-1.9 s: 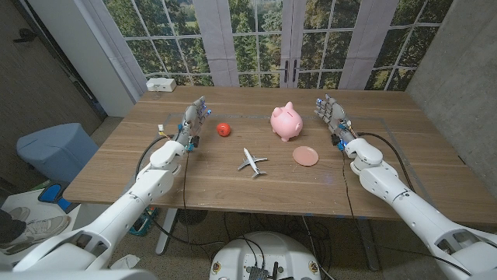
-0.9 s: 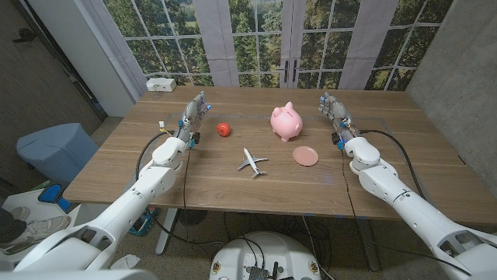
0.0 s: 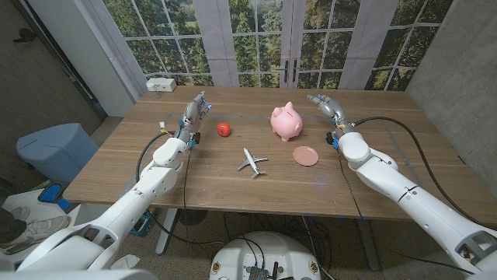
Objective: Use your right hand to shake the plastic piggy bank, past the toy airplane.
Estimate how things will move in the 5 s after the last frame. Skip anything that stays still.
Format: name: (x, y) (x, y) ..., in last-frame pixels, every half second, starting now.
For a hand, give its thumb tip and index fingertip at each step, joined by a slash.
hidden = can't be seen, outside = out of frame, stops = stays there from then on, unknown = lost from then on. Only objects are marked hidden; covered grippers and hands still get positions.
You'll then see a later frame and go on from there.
right robot hand: (308, 96)/(318, 95) (300, 100)/(315, 96) (294, 105)/(311, 96) (286, 111)/(307, 99) (280, 117)/(302, 102) (278, 121)/(298, 105) (276, 124)/(296, 108) (275, 125)/(294, 107) stops

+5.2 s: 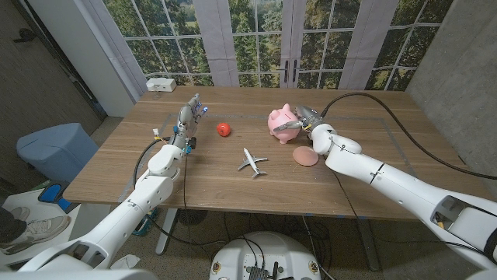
pink plastic piggy bank: (284, 124) (287, 117) (290, 110) (298, 102) (311, 90) (325, 82) (332, 79) (320, 85) (306, 93) (299, 98) (303, 95)
right robot hand: (274, 130)/(294, 108) (277, 123)/(299, 104) (280, 117)/(303, 99) (286, 109)/(311, 93) (298, 96)/(326, 84) (311, 87)/(343, 79) (318, 85)/(352, 78) (306, 90)/(337, 80) (295, 99)/(321, 85) (289, 104)/(313, 88) (292, 101)/(317, 86)

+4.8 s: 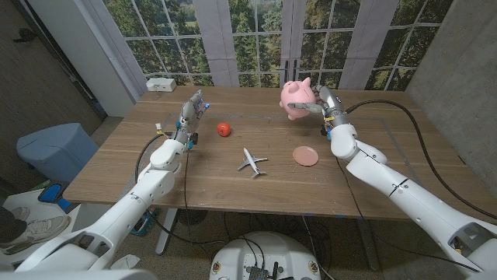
pink plastic piggy bank: (298, 99) (310, 88) (322, 78) (322, 78) (308, 85) (299, 94) (296, 98) (299, 93) (311, 82) (321, 75) (319, 75)
right robot hand: (288, 105)/(311, 89) (298, 95)/(326, 81) (308, 85)/(341, 73) (307, 85)/(340, 72) (296, 93)/(323, 76) (289, 100)/(313, 83) (286, 103)/(309, 86) (289, 99)/(314, 82) (298, 89)/(328, 74) (307, 82)/(340, 70) (304, 82)/(337, 69)

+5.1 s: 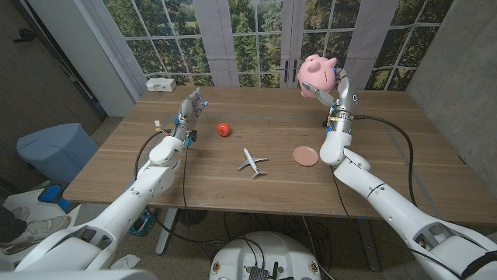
pink plastic piggy bank: (317, 76) (304, 86) (296, 95) (297, 96) (313, 82) (324, 75) (320, 79) (310, 85) (307, 87) (304, 90) (309, 85)
right robot hand: (303, 83)/(335, 69) (292, 93)/(318, 75) (286, 100)/(309, 83) (287, 100)/(310, 84) (300, 88)/(329, 75) (310, 81)/(343, 70) (306, 84)/(338, 72) (298, 90)/(326, 75) (295, 93)/(322, 77) (293, 95)/(318, 79) (296, 91)/(325, 76)

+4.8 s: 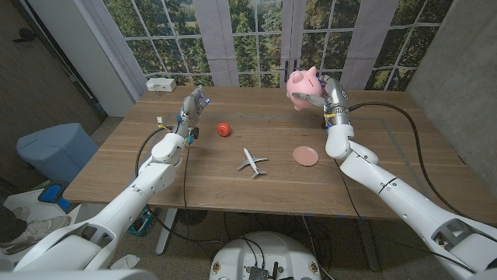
pink plastic piggy bank: (304, 89) (316, 80) (322, 75) (309, 85) (301, 93) (301, 93) (306, 87) (323, 72) (324, 73) (315, 79) (306, 85)
right robot hand: (293, 94)/(319, 78) (301, 86)/(333, 73) (306, 81)/(340, 69) (297, 91)/(325, 75) (291, 98)/(315, 81) (290, 99)/(314, 81) (294, 94)/(321, 75) (307, 79)/(342, 67) (308, 80)/(343, 69) (301, 86)/(332, 71) (294, 93)/(321, 73)

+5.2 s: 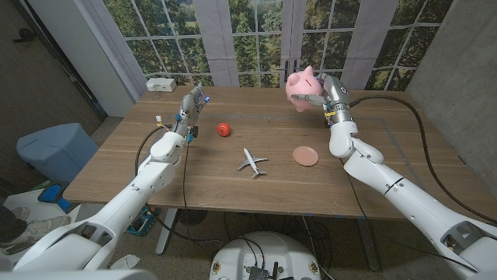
pink plastic piggy bank: (304, 89) (301, 93) (298, 99) (297, 105) (297, 110) (299, 115) (300, 115) (301, 114) stops
right robot hand: (292, 96)/(318, 76) (290, 99)/(313, 80) (287, 104)/(310, 86) (286, 109)/(308, 91) (287, 114)/(308, 97) (288, 117)/(309, 101) (290, 119)/(310, 102) (293, 119)/(311, 102) (295, 114)/(312, 99) (298, 105)/(313, 96) (305, 95)/(316, 91)

